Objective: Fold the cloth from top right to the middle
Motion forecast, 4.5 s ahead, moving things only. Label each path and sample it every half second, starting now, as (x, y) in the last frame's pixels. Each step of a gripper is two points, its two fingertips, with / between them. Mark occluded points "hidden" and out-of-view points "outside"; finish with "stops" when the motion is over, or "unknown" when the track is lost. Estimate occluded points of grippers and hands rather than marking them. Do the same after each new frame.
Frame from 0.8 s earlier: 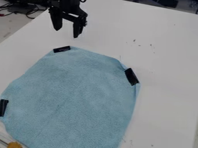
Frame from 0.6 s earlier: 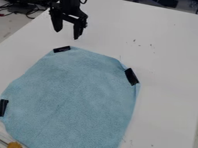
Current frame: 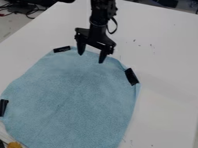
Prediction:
light blue cloth: (71, 103) (71, 103) (71, 103) (71, 103) (71, 102) (71, 102) (67, 104) (64, 107) stops
black robot gripper: (81, 55)/(100, 63) (110, 63)/(132, 69) (118, 69)/(140, 75) (125, 75)/(145, 80) (128, 77)/(137, 79) (122, 69)/(127, 70) (102, 81)/(106, 82) (80, 101)/(85, 101) (70, 102)/(85, 101) (66, 89)/(91, 90)

